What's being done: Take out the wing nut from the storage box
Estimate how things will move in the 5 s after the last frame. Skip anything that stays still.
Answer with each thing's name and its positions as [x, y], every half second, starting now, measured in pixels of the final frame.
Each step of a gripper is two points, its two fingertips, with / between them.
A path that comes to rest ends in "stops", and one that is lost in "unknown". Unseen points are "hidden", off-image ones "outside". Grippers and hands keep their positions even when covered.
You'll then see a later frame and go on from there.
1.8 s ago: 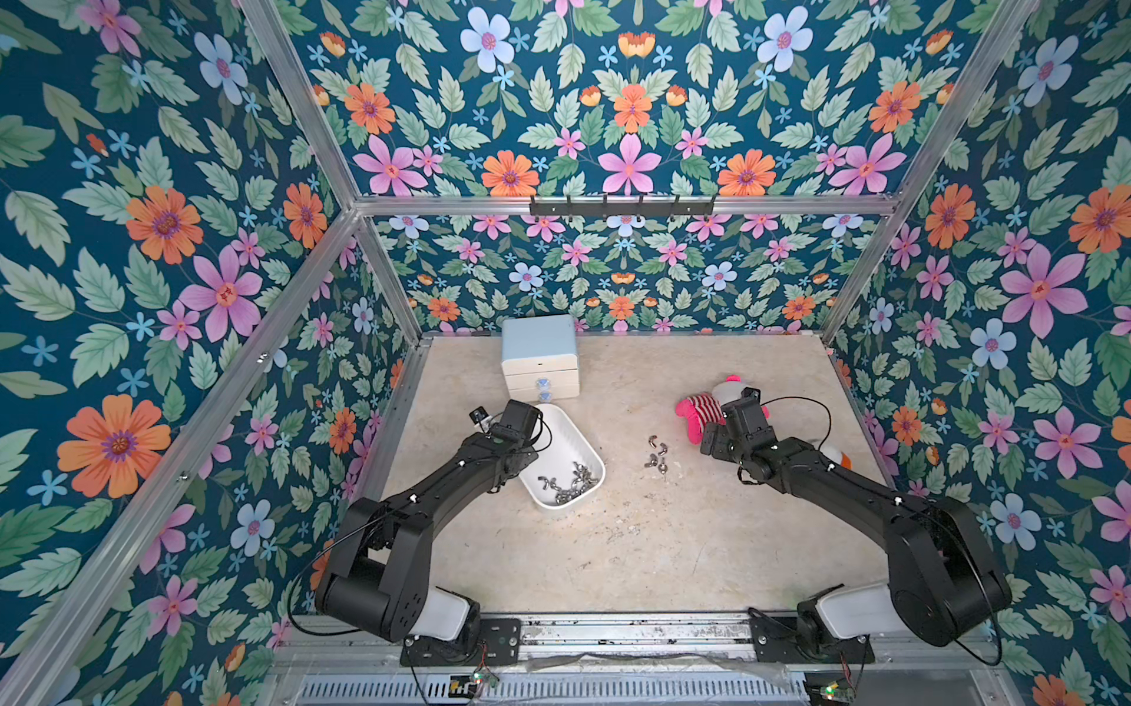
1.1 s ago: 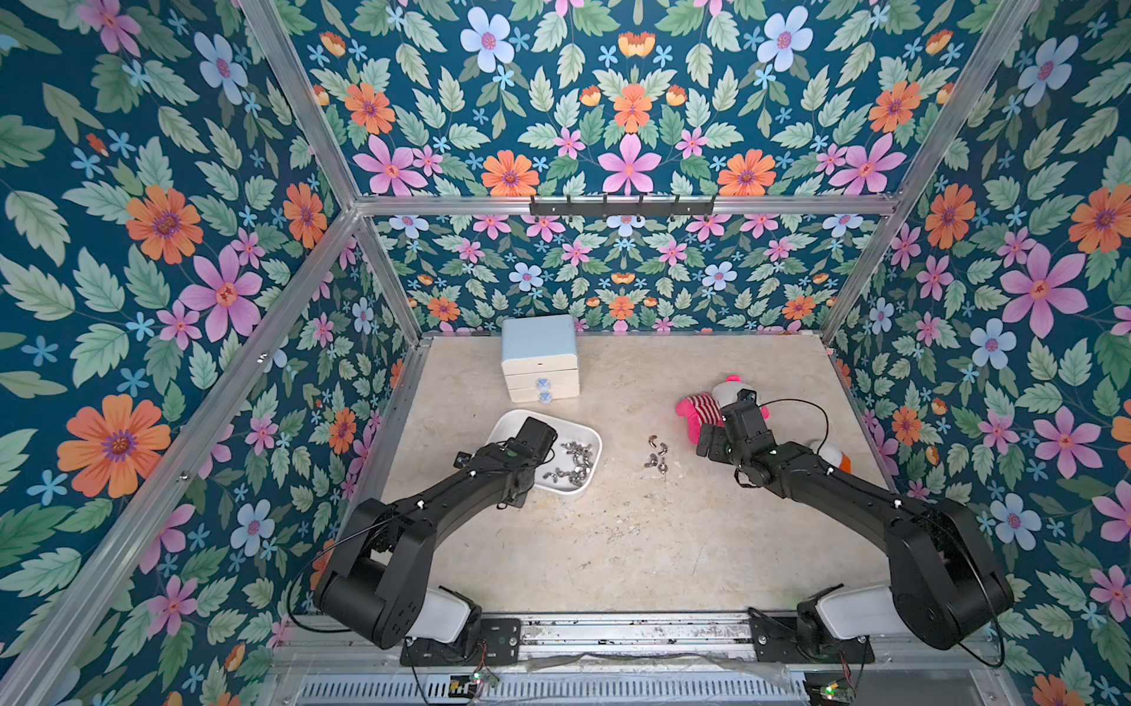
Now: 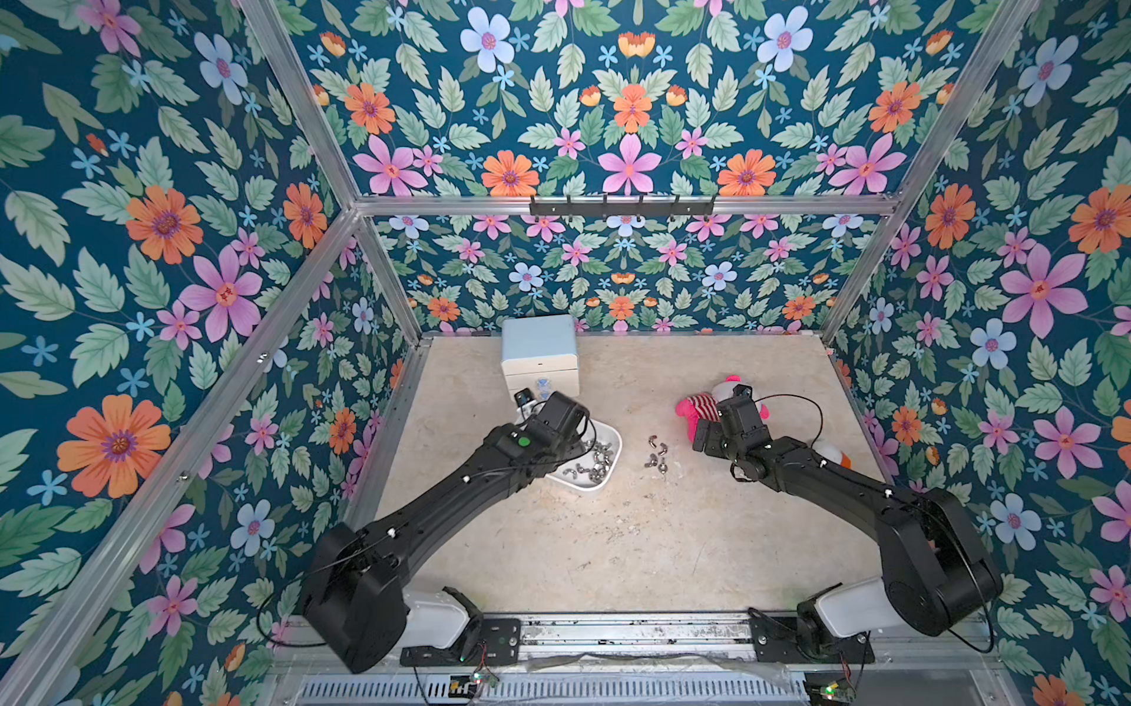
left gripper: [562, 452]/[567, 461] [578, 447]/[590, 450] [583, 445]/[596, 448] [587, 447]/[598, 450] [589, 447]/[599, 450] [595, 446]/[600, 448] [609, 442]/[614, 444] [623, 438]/[628, 440] [642, 442]/[647, 443] stops

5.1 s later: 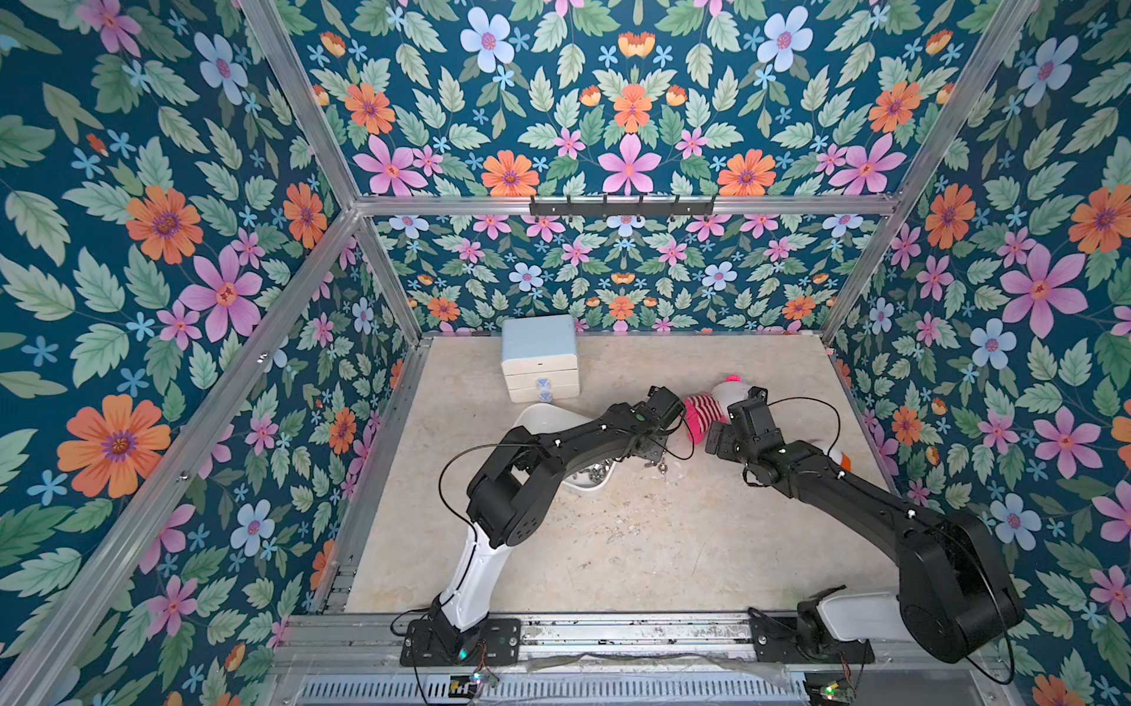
left gripper: [645, 445]/[650, 447] [645, 445]/[650, 447] [642, 443]/[654, 448] [641, 442]/[653, 447] [617, 433]/[630, 437] [594, 443]/[607, 447] [593, 450]/[605, 454] [595, 453]/[606, 456] [597, 454]/[605, 456] stops

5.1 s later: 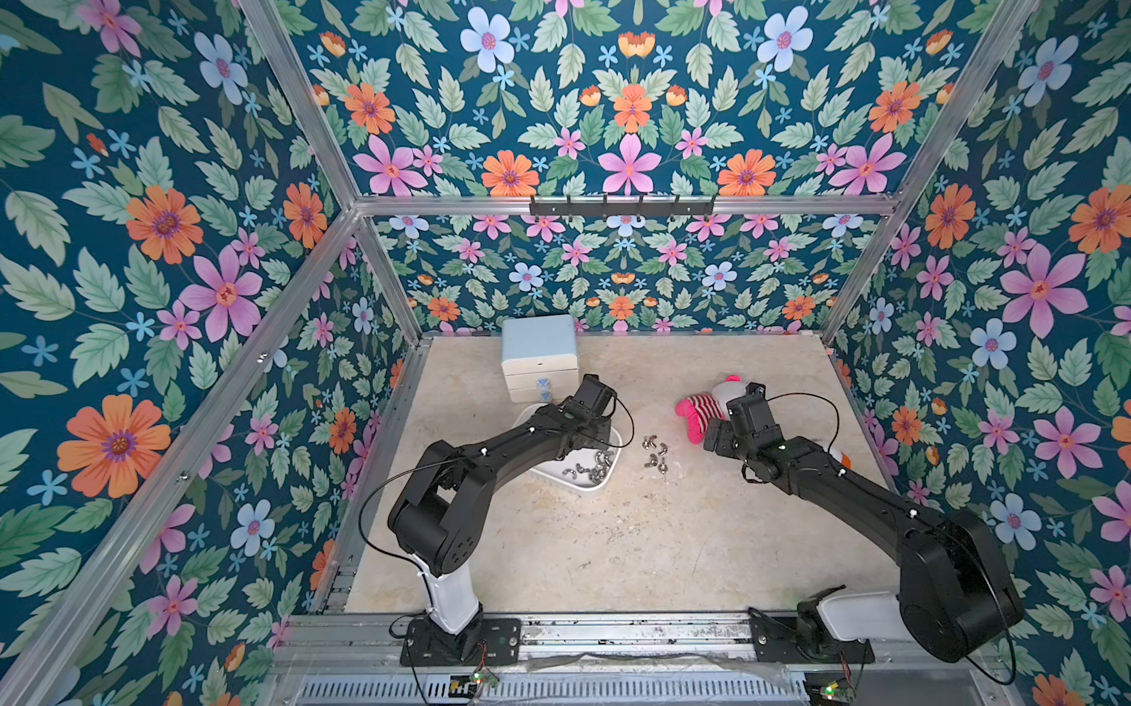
left gripper: [597, 445]/[603, 447] [631, 439]/[636, 441] [637, 448]/[642, 449] [643, 456]/[648, 457] [643, 459]/[649, 461] [638, 460]/[647, 463] [634, 461]/[645, 464] [629, 450]/[640, 453] [622, 444]/[632, 447] [602, 457]/[613, 461] [598, 463]/[609, 466]

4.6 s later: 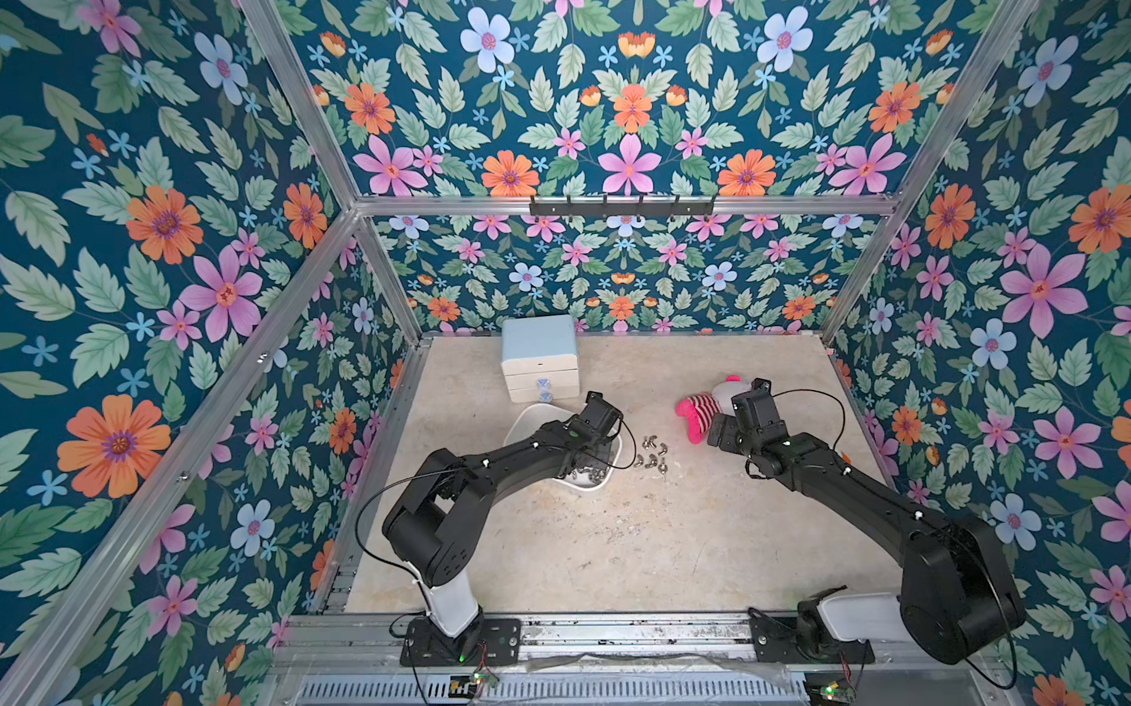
left gripper: [597, 461]/[608, 464] [599, 463]/[609, 467] [600, 464]/[609, 468] [601, 464]/[607, 467] [599, 460]/[605, 462] [611, 452]/[616, 453] [634, 453]/[639, 454] [643, 469]/[649, 471] [646, 480]/[651, 482] stops

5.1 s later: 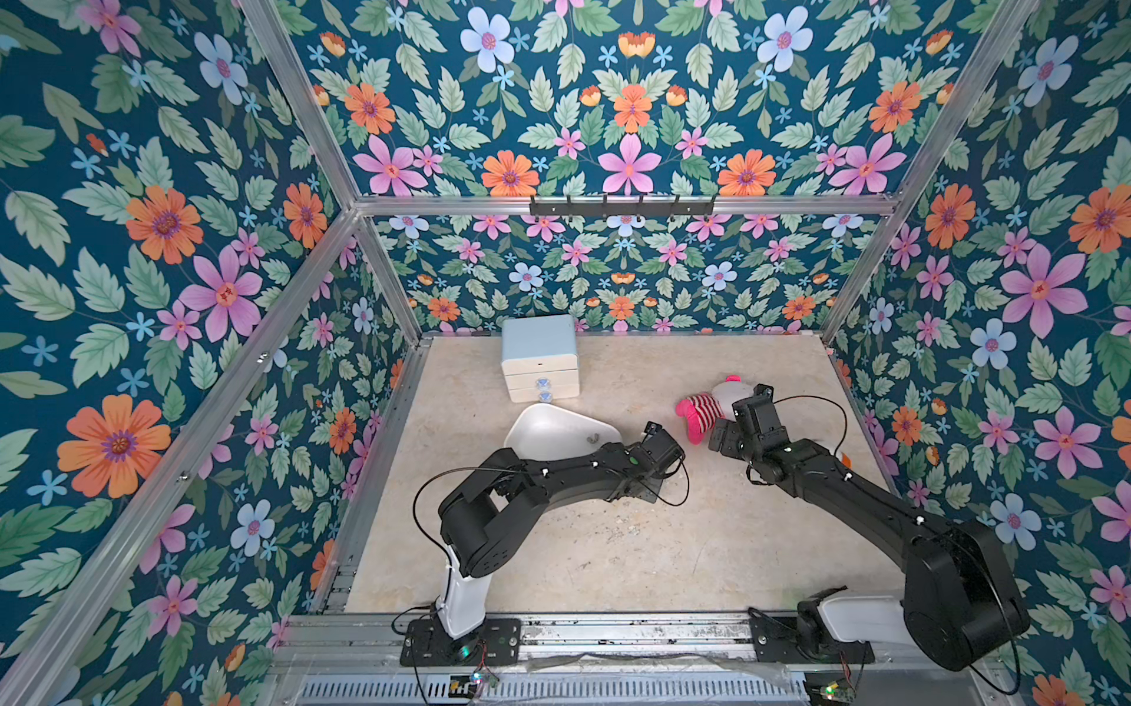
left gripper: [640, 484]/[645, 485] [637, 482]/[643, 484] [634, 481]/[644, 485] [636, 477]/[649, 483] [635, 471]/[647, 476] [603, 459]/[616, 463] [586, 450]/[599, 453] [589, 451]/[600, 455] [594, 458]/[605, 462] stops

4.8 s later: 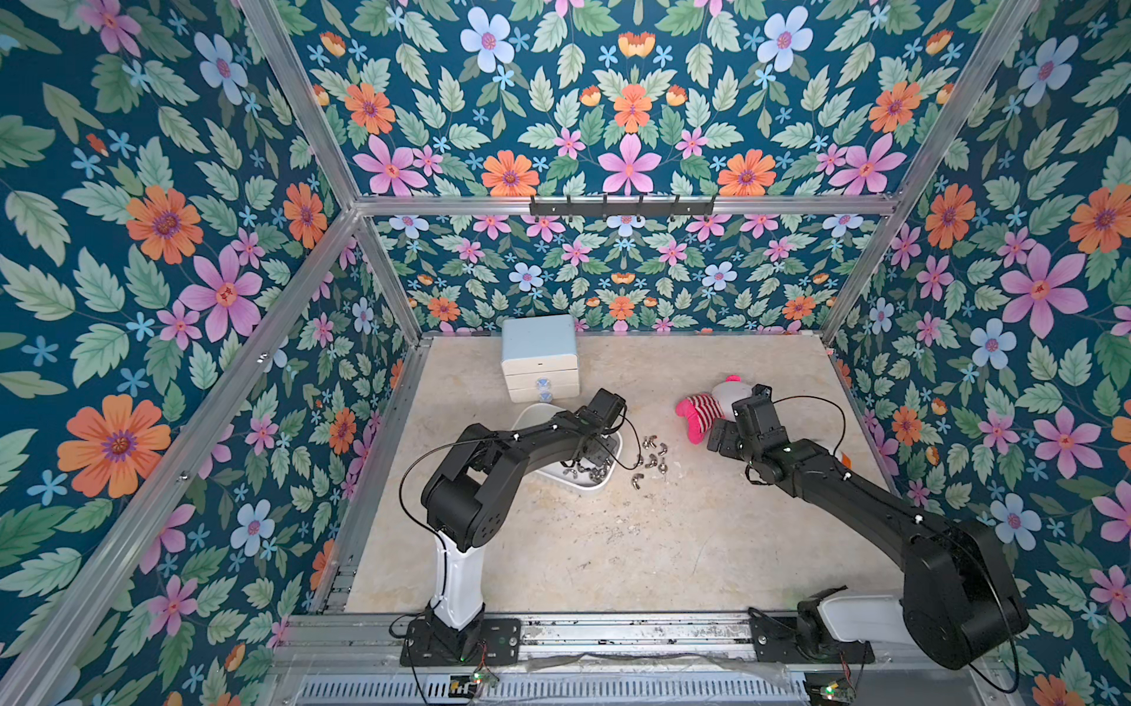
left gripper: [597, 462]/[608, 466] [597, 462]/[606, 464] [597, 461]/[603, 463] [593, 454]/[598, 456] [591, 448]/[596, 450] [615, 451]/[620, 452] [641, 476]/[646, 478] [648, 486]/[653, 488] stops

